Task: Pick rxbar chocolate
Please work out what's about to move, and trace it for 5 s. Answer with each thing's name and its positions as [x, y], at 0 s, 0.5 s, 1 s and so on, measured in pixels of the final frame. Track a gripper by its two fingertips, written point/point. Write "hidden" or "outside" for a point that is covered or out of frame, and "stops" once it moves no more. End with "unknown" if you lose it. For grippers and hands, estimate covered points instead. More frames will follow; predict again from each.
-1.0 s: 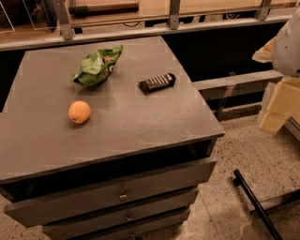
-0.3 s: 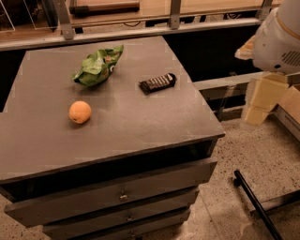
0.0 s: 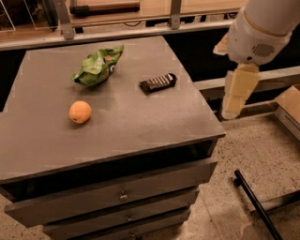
robot gripper: [229, 116]/[216, 51] [206, 101]/[191, 47] [189, 90]/[173, 45] [182, 92]/[166, 49] [178, 95]/[161, 55] [174, 98]/[159, 65] [171, 100]/[158, 71] [171, 100]/[158, 71] [172, 97]/[157, 62] [174, 97]/[157, 58] [172, 100]/[158, 66]

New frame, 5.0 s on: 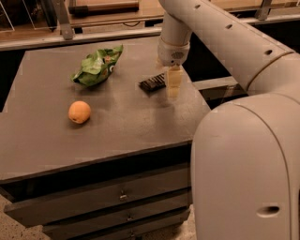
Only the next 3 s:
black rxbar chocolate bar: [157, 82] [157, 82] [157, 83] [157, 85] [157, 89] [160, 83] [162, 69]
robot gripper: [172, 100]/[158, 66] [171, 102]/[158, 71] [171, 101]/[159, 74] [170, 99]/[160, 77] [168, 94]/[162, 82] [171, 91]/[166, 77] [174, 80]/[169, 67]

